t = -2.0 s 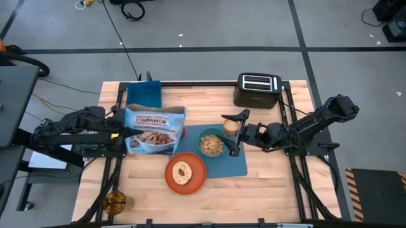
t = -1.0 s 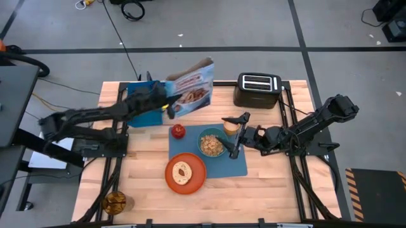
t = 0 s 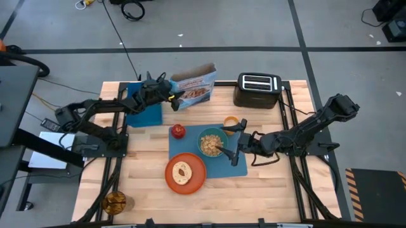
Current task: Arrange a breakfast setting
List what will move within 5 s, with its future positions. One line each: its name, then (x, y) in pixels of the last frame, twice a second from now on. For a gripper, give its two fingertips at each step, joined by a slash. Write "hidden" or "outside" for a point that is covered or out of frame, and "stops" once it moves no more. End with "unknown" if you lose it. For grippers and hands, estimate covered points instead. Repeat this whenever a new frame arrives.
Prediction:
blue cinnamon cereal bag: (193, 87) (192, 88) (192, 88) (190, 86) (189, 85) (189, 87) (188, 89) (183, 91) (179, 93) (175, 96) (172, 99)
robot's left gripper: (181, 87)/(185, 92) (173, 84)/(178, 92) (171, 80)/(177, 89) (173, 81)/(176, 85) (173, 80)/(173, 80) (166, 83)/(166, 83) (169, 91)/(169, 91) (164, 94)/(166, 94) (156, 93)/(162, 94) (147, 93)/(156, 95) (155, 98)/(163, 106)
robot's right gripper: (215, 146)/(220, 128) (211, 147)/(216, 128) (209, 142)/(214, 124) (209, 141)/(214, 123) (209, 142)/(213, 124) (210, 148)/(212, 129) (211, 155)/(210, 135) (214, 161)/(212, 142) (215, 164)/(213, 145) (215, 164)/(213, 145) (213, 160)/(211, 140)

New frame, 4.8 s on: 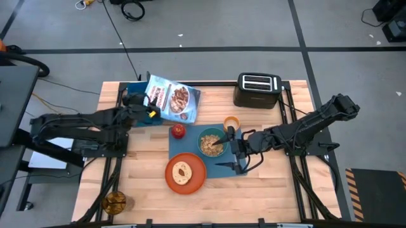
amber glass tumbler: (117, 203) (117, 203) (117, 203) (117, 203) (117, 203) (117, 203) (117, 203) (118, 203) (120, 209) (124, 210) (125, 210)
robot's left gripper: (147, 94)/(158, 98) (164, 121)/(165, 131) (144, 168)/(143, 178) (100, 191)/(106, 196) (99, 197)/(108, 201) (96, 197)/(105, 201) (100, 202)/(109, 206) (102, 204)/(105, 205) (99, 204)/(100, 205) (93, 200)/(93, 200) (84, 192)/(84, 192)
robot's right gripper: (215, 164)/(212, 145) (210, 155)/(209, 135) (197, 156)/(198, 137) (181, 159)/(180, 140) (185, 165)/(181, 146) (192, 180)/(186, 161) (201, 199)/(194, 180) (208, 210)/(201, 191) (210, 214)/(203, 194) (210, 214)/(203, 194) (190, 196)/(186, 176)

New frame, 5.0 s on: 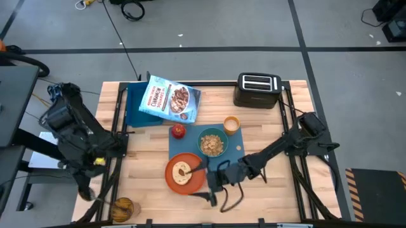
metal spoon: (110, 204) (149, 160) (179, 161) (188, 162) (188, 161) (201, 160) (218, 158) (231, 156) stops
robot's left gripper: (84, 192)/(84, 192) (125, 160)/(125, 160) (166, 161)/(166, 162) (174, 159)/(174, 159) (174, 158)/(175, 159) (161, 135)/(165, 142) stops
robot's right gripper: (190, 196)/(186, 176) (181, 180)/(181, 161) (181, 167)/(181, 156) (185, 163)/(185, 158) (185, 161)/(185, 160) (211, 168)/(212, 167) (245, 172)/(246, 172) (235, 155)/(236, 155) stops

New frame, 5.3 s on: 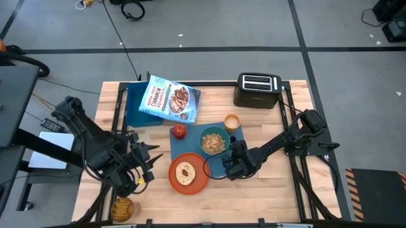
orange plate: (189, 174) (189, 174) (189, 174) (182, 171) (180, 170) (182, 171) (184, 171) (183, 171) stops
bagel half: (185, 174) (185, 174) (185, 174) (179, 171) (177, 170) (179, 171) (181, 171) (179, 170) stops
robot's left gripper: (160, 146)/(163, 153) (159, 156)/(162, 163) (161, 157)/(164, 163) (160, 148)/(163, 154) (164, 147)/(167, 154) (167, 145)/(170, 151) (168, 147)/(170, 154) (169, 147)/(172, 154) (172, 148)/(174, 155) (178, 147)/(179, 155) (176, 145)/(177, 153)
robot's right gripper: (235, 153)/(236, 153) (240, 153)/(242, 153) (253, 163)/(253, 163) (243, 170)/(244, 170) (238, 168)/(238, 168) (239, 171)/(239, 171) (238, 170)/(238, 170) (239, 169)/(239, 169) (239, 171)/(239, 171) (240, 169)/(240, 169) (236, 161)/(236, 161)

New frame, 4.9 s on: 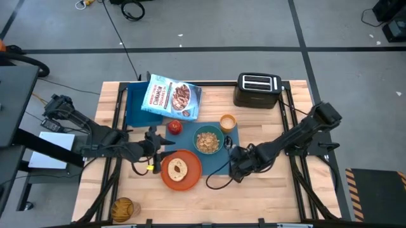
robot's left gripper: (176, 143)/(177, 151) (187, 144)/(187, 148) (174, 129)/(174, 130) (169, 131)/(169, 132) (162, 131)/(162, 132) (158, 134)/(158, 135) stops
robot's right gripper: (237, 165)/(237, 165) (231, 154)/(231, 154) (243, 144)/(243, 143) (250, 127)/(250, 126) (254, 124)/(254, 123) (254, 126)/(254, 125) (251, 131)/(251, 130) stops

